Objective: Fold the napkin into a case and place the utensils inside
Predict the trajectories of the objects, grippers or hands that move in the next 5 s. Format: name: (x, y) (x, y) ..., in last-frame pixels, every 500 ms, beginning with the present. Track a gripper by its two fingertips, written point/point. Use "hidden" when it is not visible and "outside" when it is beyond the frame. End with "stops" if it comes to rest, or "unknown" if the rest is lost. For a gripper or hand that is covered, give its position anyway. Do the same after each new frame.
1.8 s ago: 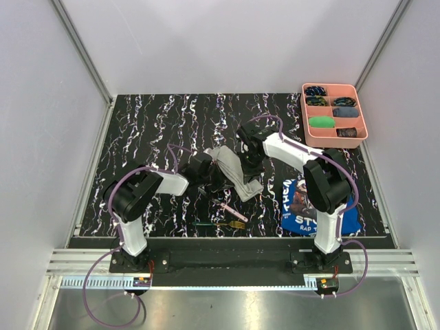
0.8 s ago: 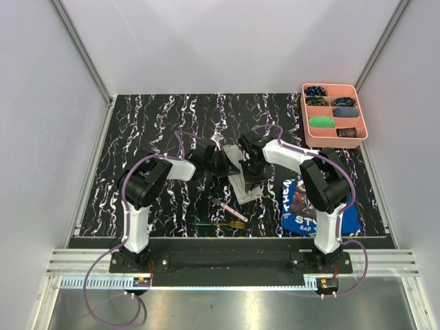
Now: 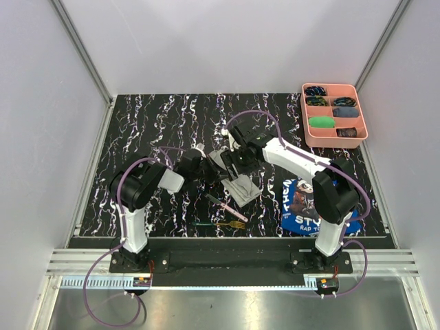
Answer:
grey cloth napkin: (235, 179) (235, 179) (234, 179) (229, 176) (216, 173) (223, 169) (229, 168) (229, 169) (230, 169) (219, 163) (216, 162)
robot's left gripper: (230, 174)/(230, 174) (230, 173)/(230, 173) (228, 172)/(228, 172) (210, 152)/(212, 150) (190, 155)/(192, 154) (195, 158)/(196, 157) (217, 147)/(217, 147) (223, 149)/(223, 148) (218, 151)/(218, 151) (197, 166)/(197, 166) (196, 161)/(196, 161)
robot's right gripper: (231, 180)/(244, 173) (228, 188)/(238, 180) (230, 188)/(237, 182) (229, 184)/(229, 184) (211, 174)/(211, 174) (230, 173)/(230, 173) (241, 157)/(248, 162) (241, 179)/(251, 178) (251, 182)/(260, 181) (235, 141)/(249, 138) (233, 159)/(245, 161)

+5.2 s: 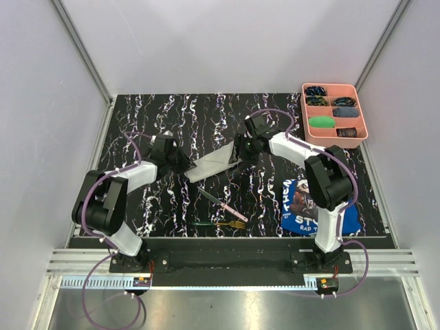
grey cloth napkin: (215, 162) (198, 169) (179, 177) (177, 181) stops
pink-handled knife: (223, 204) (223, 204) (223, 204) (223, 204) (223, 204) (224, 202) (227, 189) (207, 147) (196, 149) (192, 153) (189, 158)
robot's left gripper: (195, 165)/(195, 165) (186, 178)/(186, 178) (171, 194)/(171, 194) (169, 187)/(174, 182) (180, 190)/(186, 185) (174, 196)/(181, 190) (163, 197)/(169, 191) (166, 196)/(166, 196) (166, 203)/(166, 203) stops
robot's right gripper: (230, 162)/(240, 165) (217, 161)/(225, 164) (185, 171)/(195, 170) (216, 180)/(230, 174) (226, 209)/(235, 203) (226, 205)/(230, 203) (230, 191)/(230, 191) (204, 139)/(204, 139) (196, 151)/(196, 151) (192, 153)/(192, 153) (188, 160)/(188, 160)

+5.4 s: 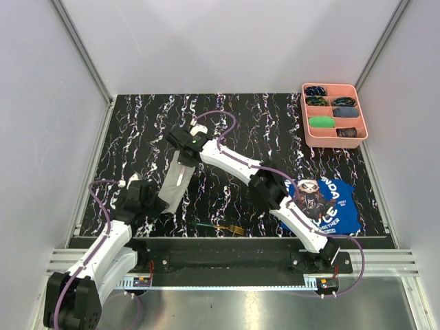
pink-handled knife: (186, 161) (186, 162) (186, 164) (185, 169) (184, 176) stops
robot's right gripper: (187, 164)/(187, 164) (187, 163)/(187, 163) (188, 165)/(188, 165) (187, 172)/(187, 172) (186, 178)/(186, 178) (182, 176)/(193, 177) (191, 155)/(198, 156) (198, 149)/(207, 151) (195, 148)/(199, 149) stops

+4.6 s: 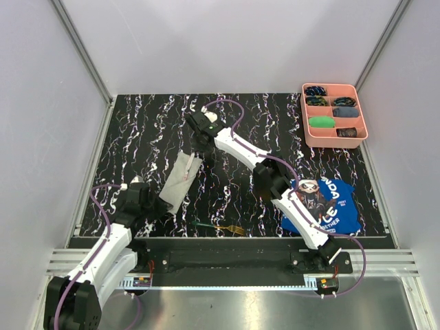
grey cloth napkin: (179, 182) (183, 184) (188, 188) (193, 194) (194, 196) (193, 196) (188, 191) (183, 186) stops
pink-handled knife: (186, 176) (186, 179) (186, 183) (186, 188) (186, 189) (186, 189) (180, 187) (174, 186) stops
robot's left gripper: (171, 206)/(171, 206) (171, 206)/(171, 206) (170, 206)/(170, 206) (170, 199)/(172, 197) (177, 191)/(180, 189) (175, 192)/(178, 191) (168, 194)/(170, 192) (157, 182)/(166, 174) (159, 166)/(167, 160) (163, 170)/(169, 167) (165, 169)/(168, 168)
robot's right gripper: (197, 150)/(197, 150) (196, 149)/(196, 149) (199, 157)/(199, 157) (197, 162)/(201, 163) (213, 177)/(223, 179) (214, 203)/(217, 204) (203, 177)/(210, 177) (199, 176)/(214, 174) (208, 175)/(223, 174) (208, 175)/(218, 174) (205, 175)/(214, 175)

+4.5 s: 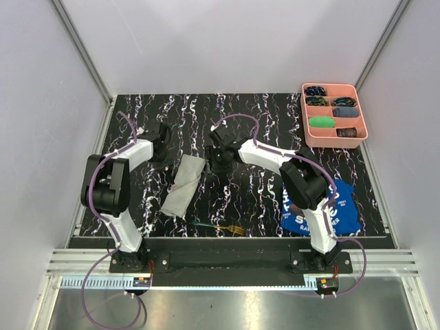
pink-handled knife: (174, 186) (174, 185) (174, 185) (175, 184) (179, 184) (184, 184) (189, 184) (189, 184) hidden hidden hidden
robot's left gripper: (164, 170)/(169, 167) (165, 169)/(168, 168) (165, 169)/(169, 168) (166, 164)/(168, 163) (173, 160)/(175, 159) (186, 165)/(188, 165) (190, 168)/(192, 168) (187, 167)/(195, 168) (196, 161)/(210, 164) (227, 216)/(236, 229) (229, 218)/(233, 224)
robot's right gripper: (207, 174)/(218, 174) (205, 175)/(214, 175) (205, 174)/(213, 174) (201, 174)/(208, 174) (197, 171)/(205, 172) (198, 170)/(205, 171) (197, 170)/(204, 171) (197, 169)/(204, 170) (216, 162)/(236, 164) (247, 185)/(267, 188) (255, 182)/(274, 187)

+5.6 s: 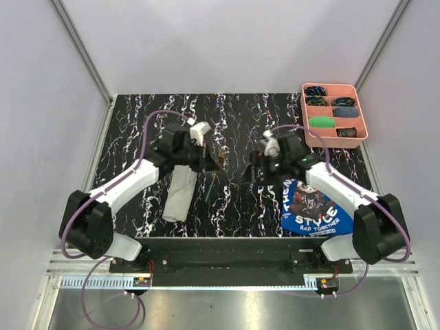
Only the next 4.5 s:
gold fork with green handle: (214, 177) (218, 167) (223, 158) (224, 158) (218, 154) (215, 150) (213, 148) (212, 147) (211, 146) (202, 138)
robot's left gripper: (220, 169)/(220, 169) (225, 157)/(225, 157) (200, 162)/(211, 164) (205, 177)/(215, 179) (202, 169)/(204, 168) (208, 175)/(208, 174) (206, 172)/(206, 171) (205, 172)/(205, 171) (204, 172)/(204, 171) (183, 169)/(189, 163)
robot's right gripper: (239, 183)/(254, 184) (212, 180)/(218, 179) (217, 171)/(217, 171) (213, 170)/(213, 170) (211, 154)/(224, 159) (211, 142)/(218, 143) (217, 147)/(223, 149) (213, 140)/(216, 142) (211, 140)/(212, 140) (202, 130)/(202, 130)

